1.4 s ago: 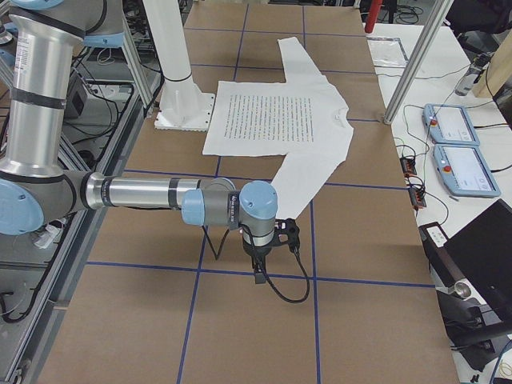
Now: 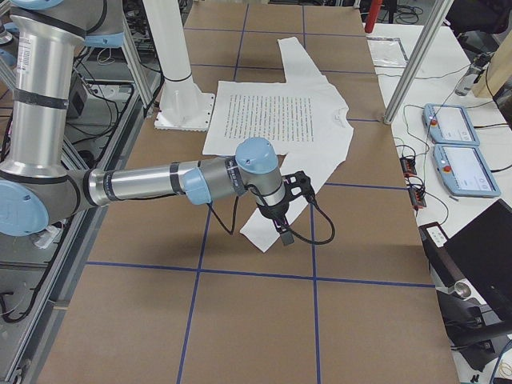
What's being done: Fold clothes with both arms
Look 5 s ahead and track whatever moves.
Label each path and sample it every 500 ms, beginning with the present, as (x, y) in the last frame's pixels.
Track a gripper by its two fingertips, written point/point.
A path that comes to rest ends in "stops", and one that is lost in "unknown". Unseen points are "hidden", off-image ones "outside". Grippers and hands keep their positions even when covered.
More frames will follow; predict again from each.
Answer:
robot's right gripper: (278, 217)/(288, 241) (293, 196)/(297, 221) (290, 199)/(289, 220) (273, 224)/(270, 241) (267, 234)/(265, 249) (263, 238)/(262, 252) (261, 241)/(260, 255) (262, 242)/(262, 250) (268, 230)/(268, 231) (287, 193)/(287, 193) (314, 140)/(314, 140)

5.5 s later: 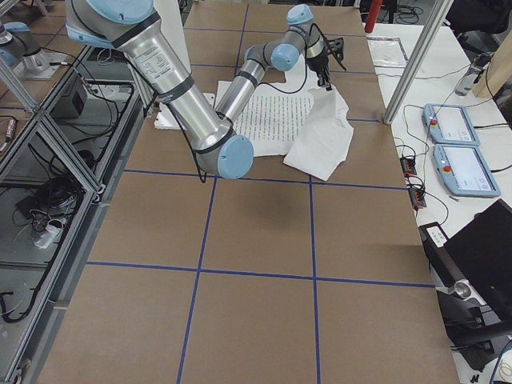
robot's left gripper: outside outside outside outside outside outside outside/(306, 3) (295, 18)/(289, 23) (285, 30)/(278, 36) (284, 36)/(278, 43) (282, 40)/(278, 44)
robot's right gripper: (330, 91)/(330, 91) (332, 74)/(332, 75) (314, 71)/(314, 71) (307, 65)/(307, 65) (304, 62)/(304, 64) (310, 57)/(309, 69) (328, 68)/(327, 81) (327, 94)/(330, 109) (324, 103)/(328, 119) stops

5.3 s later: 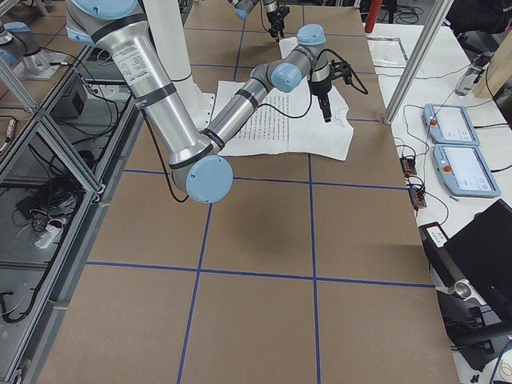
robot's left gripper: (282, 40)/(278, 44) (281, 40)/(277, 44) (280, 43)/(280, 43) (288, 41)/(287, 41) (311, 39)/(311, 39) (329, 46)/(329, 47) (320, 67)/(320, 67) (291, 96)/(291, 96) (274, 109)/(274, 109) (274, 108)/(271, 109) (292, 82)/(285, 87)

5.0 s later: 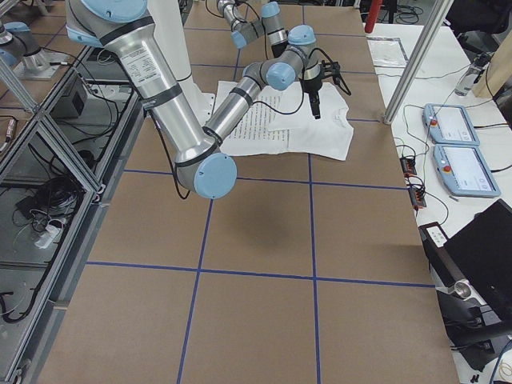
robot's left gripper: (294, 80)/(286, 86) (314, 49)/(304, 55) (318, 38)/(307, 44) stops
robot's right gripper: (316, 102)/(318, 118) (308, 101)/(309, 114) (293, 103)/(295, 112) (289, 108)/(291, 115) (287, 111)/(288, 117) (286, 113)/(287, 117) (284, 115)/(285, 120) (283, 117)/(283, 118) (285, 118)/(285, 118) (287, 116)/(287, 116) (286, 130)/(286, 130)

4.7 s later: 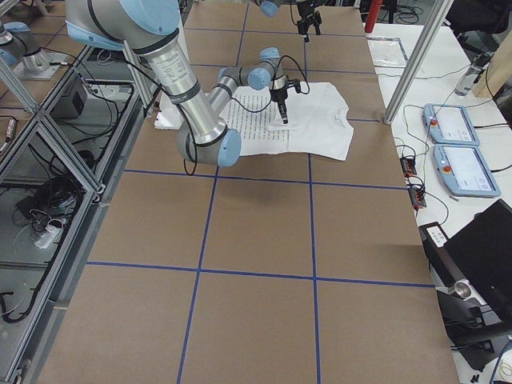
robot's left gripper: (318, 38)/(307, 44) (318, 38)/(307, 44) (318, 38)/(307, 44) (317, 38)/(307, 44) (291, 49)/(285, 53) (255, 64)/(251, 69) (231, 70)/(228, 77) (225, 78)/(222, 86) (224, 82)/(222, 87) stops
robot's right gripper: (286, 123)/(286, 123) (289, 133)/(289, 133) (292, 137)/(292, 138) (295, 123)/(296, 130) (276, 106)/(277, 121) (245, 113)/(242, 128) (236, 116)/(233, 130) stops

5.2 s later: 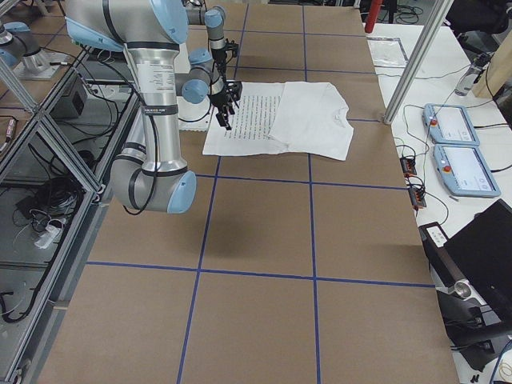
robot's right gripper: (233, 116)/(230, 130) (224, 127)/(221, 141) (217, 137)/(214, 148) (214, 143)/(212, 151) (214, 147)/(212, 155) (213, 147)/(211, 154) (212, 147)/(210, 154) (212, 148)/(210, 155) (212, 147)/(210, 155) (210, 151)/(210, 152) (212, 144)/(212, 144)

